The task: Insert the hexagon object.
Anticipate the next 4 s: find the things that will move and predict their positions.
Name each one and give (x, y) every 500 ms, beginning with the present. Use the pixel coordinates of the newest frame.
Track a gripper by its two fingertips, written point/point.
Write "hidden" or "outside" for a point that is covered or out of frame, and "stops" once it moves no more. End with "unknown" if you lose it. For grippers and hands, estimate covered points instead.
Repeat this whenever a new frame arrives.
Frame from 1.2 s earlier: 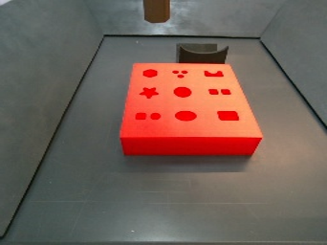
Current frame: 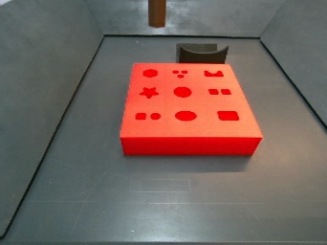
brown hexagonal peg: (157, 6) (154, 18) (152, 29) (149, 41) (149, 46) (150, 51) (152, 55) (148, 61) (144, 65)
robot gripper: outside outside outside (141, 37)/(160, 34) (141, 42)/(159, 39) (143, 47)/(160, 43) (146, 51)/(163, 48) (141, 58)/(158, 55) (136, 64)/(154, 60)

